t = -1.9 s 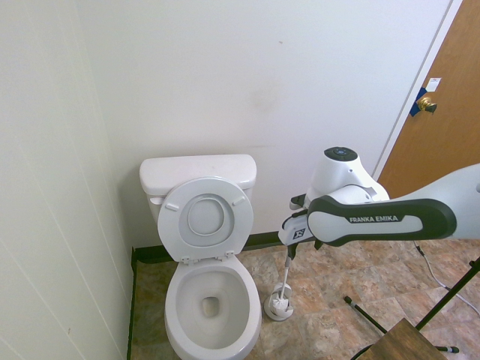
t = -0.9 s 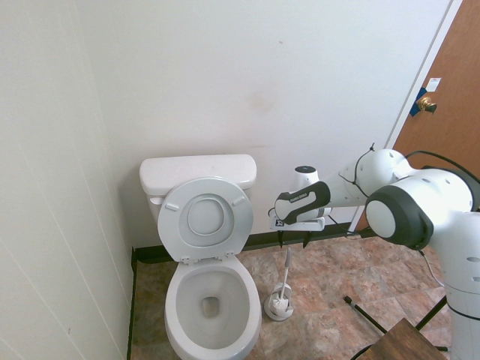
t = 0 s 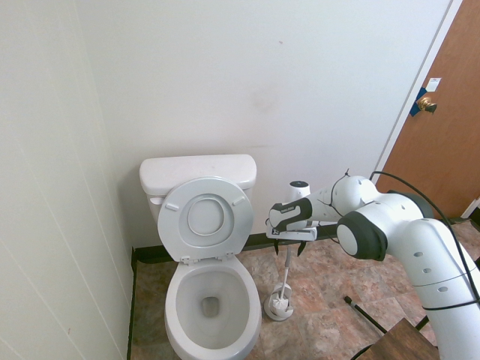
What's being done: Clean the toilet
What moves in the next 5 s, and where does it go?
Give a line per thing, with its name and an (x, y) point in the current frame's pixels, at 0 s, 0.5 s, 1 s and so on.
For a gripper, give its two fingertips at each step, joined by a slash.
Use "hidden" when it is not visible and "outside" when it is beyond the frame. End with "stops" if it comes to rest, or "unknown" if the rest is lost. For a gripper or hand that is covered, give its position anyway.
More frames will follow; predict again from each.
white toilet brush: (283, 286) (283, 286) (283, 286) (283, 286) (283, 286) (286, 287) (290, 291) (294, 284) (296, 265) (275, 268) (238, 286)
robot gripper: (277, 256)/(298, 256) (277, 257)/(298, 259) (279, 257)/(296, 258) (281, 257)/(294, 258) (284, 257)/(291, 257) (292, 260)/(297, 260) (298, 271)/(304, 272) (305, 266)/(311, 267) (307, 245)/(313, 246) (284, 246)/(290, 247) (246, 264)/(253, 263)

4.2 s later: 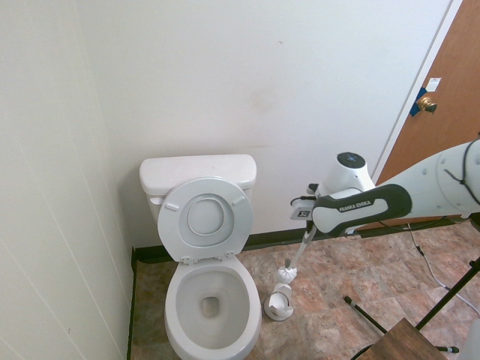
white toilet brush: (297, 257) (260, 275) (230, 288) (219, 285) (205, 280) (189, 288) (187, 298) (201, 320) (215, 297) (223, 278) (200, 278)
robot gripper: (307, 236)/(313, 237) (269, 253)/(275, 253) (237, 267)/(244, 265) (221, 267)/(228, 265) (203, 265)/(209, 264) (182, 276)/(189, 274) (179, 287)/(186, 285) (195, 307)/(202, 304) (214, 283)/(221, 281) (223, 262)/(230, 261) (193, 261)/(200, 259)

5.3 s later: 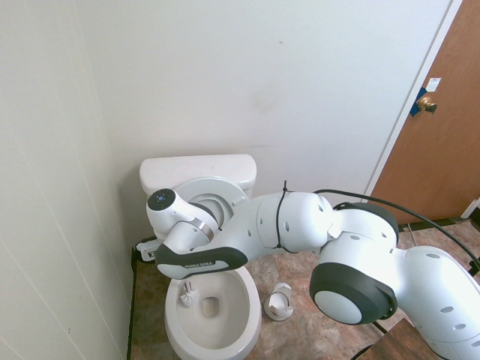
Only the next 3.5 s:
white toilet brush: (183, 281) (182, 273) (237, 237) (300, 253) (307, 261) (293, 274) (286, 282) (286, 286)
robot gripper: (175, 265)/(181, 263) (174, 256)/(181, 253) (238, 218)/(246, 217) (309, 233)/(316, 234) (313, 243)/(320, 243) (297, 254)/(303, 255) (289, 259)/(295, 260) (289, 263)/(295, 263)

